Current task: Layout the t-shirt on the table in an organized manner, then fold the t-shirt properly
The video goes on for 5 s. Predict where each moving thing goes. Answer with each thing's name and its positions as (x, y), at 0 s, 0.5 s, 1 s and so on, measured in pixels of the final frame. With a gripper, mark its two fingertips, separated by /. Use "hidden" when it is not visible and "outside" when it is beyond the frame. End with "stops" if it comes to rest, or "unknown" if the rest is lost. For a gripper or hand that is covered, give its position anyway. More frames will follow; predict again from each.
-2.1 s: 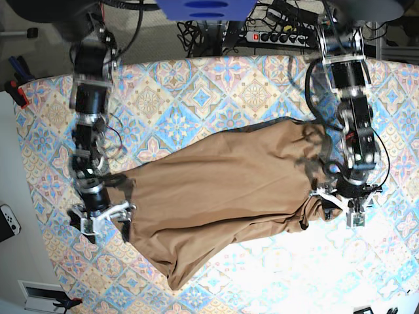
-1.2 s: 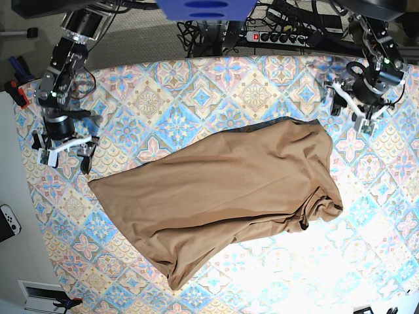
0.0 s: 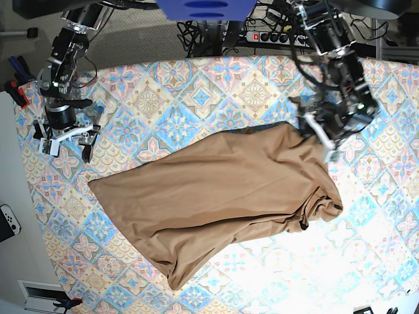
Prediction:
brown t-shirt: (221, 192) (217, 196) (213, 200) (209, 203) stops
robot's left gripper: (318, 144)/(302, 139) (288, 145)/(286, 144) (314, 163)/(312, 163) (295, 218)/(293, 217) (315, 206)/(302, 203) (308, 172)/(295, 166) (293, 179)/(281, 173) (307, 181)/(295, 177) (304, 184)/(292, 181) (279, 188)/(279, 188) (302, 193)/(302, 193)
robot's right gripper: (87, 152)/(61, 146) (89, 146)/(62, 140) (93, 147)/(67, 141) (95, 146)/(69, 140) (95, 146)/(69, 140) (95, 145)/(69, 139) stops

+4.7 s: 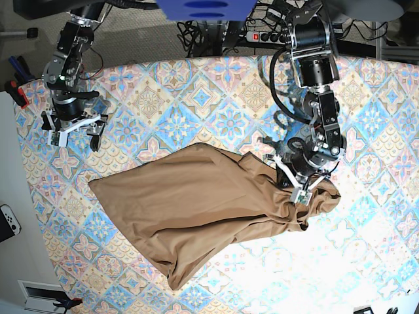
brown t-shirt: (209, 203) (209, 203) (209, 203) (209, 203) (210, 203) (215, 197) (223, 188) (225, 185) (226, 184) (226, 184) (222, 181)
robot's left gripper: (282, 187)/(282, 187) (300, 188)/(300, 188) (303, 192)/(288, 188) (290, 194)/(277, 189) (285, 192)/(284, 192) (296, 161)/(295, 160) (309, 117)/(308, 117) stops
robot's right gripper: (96, 141)/(70, 136) (98, 142)/(71, 136) (105, 141)/(79, 137) (105, 141)/(78, 137) (105, 141)/(78, 136) (105, 143)/(79, 138) (110, 167)/(84, 164) (112, 160)/(89, 155) (115, 162)/(93, 156) (130, 157)/(116, 156) (107, 153)/(107, 153)

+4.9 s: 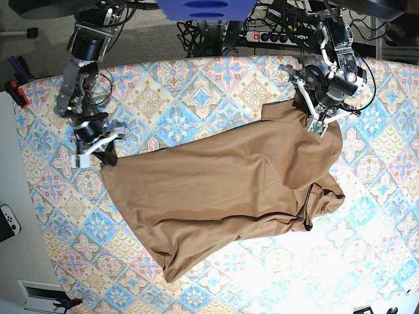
brown t-shirt: (226, 184) (206, 168) (200, 145) (203, 127) (202, 135) (202, 169) (223, 247) (216, 289) (225, 226) (231, 171) (226, 150)
robot's left gripper: (311, 117)/(310, 117) (307, 117)/(307, 117) (294, 73)/(294, 73) (296, 54)/(295, 53) (299, 66)/(298, 66) (334, 186)/(333, 186) (351, 309)/(351, 309) outside (365, 224)/(364, 224) (332, 106)/(332, 106) (318, 76)/(317, 76)
robot's right gripper: (113, 154)/(112, 154) (89, 148)/(89, 147) (75, 120)/(75, 120) (80, 120)/(79, 119) (79, 118)/(78, 118) (76, 163)/(76, 163) (65, 244)/(64, 244) (53, 294)/(53, 294) (75, 227)/(75, 227) (96, 138)/(96, 138) (88, 125)/(88, 125)

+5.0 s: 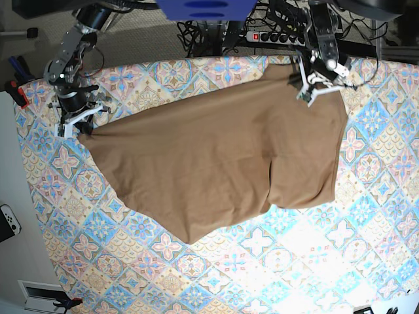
brown t-shirt: (226, 150) (224, 147) (222, 145) (218, 151) (216, 159) (218, 161) (222, 163) (228, 165) (236, 166) (240, 167) (237, 170)
robot's left gripper: (318, 76)/(317, 76) (316, 70)/(316, 69) (313, 86)/(312, 86) (294, 102)/(293, 101) (310, 118)/(310, 118) (312, 126)/(311, 126) (318, 123)/(317, 123) (331, 123)/(330, 123) (342, 124)/(342, 124) (344, 128)/(343, 128) (348, 146)/(348, 146)
robot's right gripper: (88, 125)/(88, 125) (89, 118)/(88, 117) (89, 117)/(89, 117) (89, 118)/(88, 118) (86, 121)/(86, 121) (87, 121)/(86, 121) (105, 127)/(105, 127) (95, 151)/(94, 151) (121, 157)/(120, 157) (125, 170)/(125, 170) (124, 170)/(123, 170)

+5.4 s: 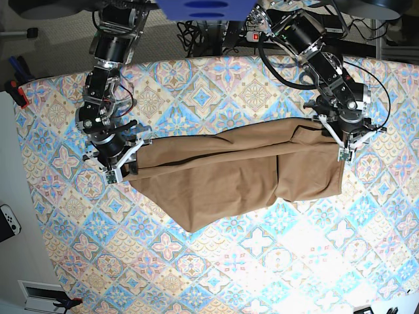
robot's left gripper: (349, 147)/(339, 145) (357, 163)/(337, 162) (360, 141)/(341, 140) (359, 136)/(339, 135) (357, 128)/(338, 126) (357, 127)/(338, 126) (373, 121)/(348, 124) (372, 120)/(342, 120) (360, 133)/(332, 131) (345, 141)/(331, 141) (338, 138)/(337, 138)
robot's right gripper: (129, 165)/(122, 165) (128, 180)/(105, 183) (104, 154)/(84, 151) (126, 139)/(108, 137) (131, 142)/(114, 139) (134, 148)/(116, 146) (145, 148)/(127, 148) (145, 145)/(127, 144) (144, 145)/(126, 144) (144, 142)/(127, 141) (137, 138)/(135, 138)

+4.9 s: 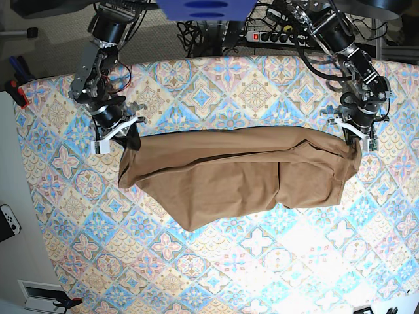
brown t-shirt: (235, 171) (234, 162) (233, 152) (232, 143) (230, 138) (227, 132) stops
robot's left gripper: (338, 140)/(336, 140) (343, 116)/(342, 116) (346, 105)/(344, 105) (347, 98)/(345, 98) (334, 88)/(333, 88) (331, 82)/(329, 82) (344, 83)/(338, 83) (355, 83)/(342, 83) (379, 74)/(367, 76) (390, 118)/(377, 121) (366, 156)/(351, 156)
robot's right gripper: (137, 138)/(134, 138) (132, 131)/(130, 131) (126, 112)/(124, 112) (113, 106)/(111, 105) (111, 102)/(110, 102) (109, 96)/(107, 96) (110, 97)/(103, 96) (106, 101)/(93, 100) (104, 99)/(90, 99) (104, 108)/(91, 108) (122, 171)/(108, 175)

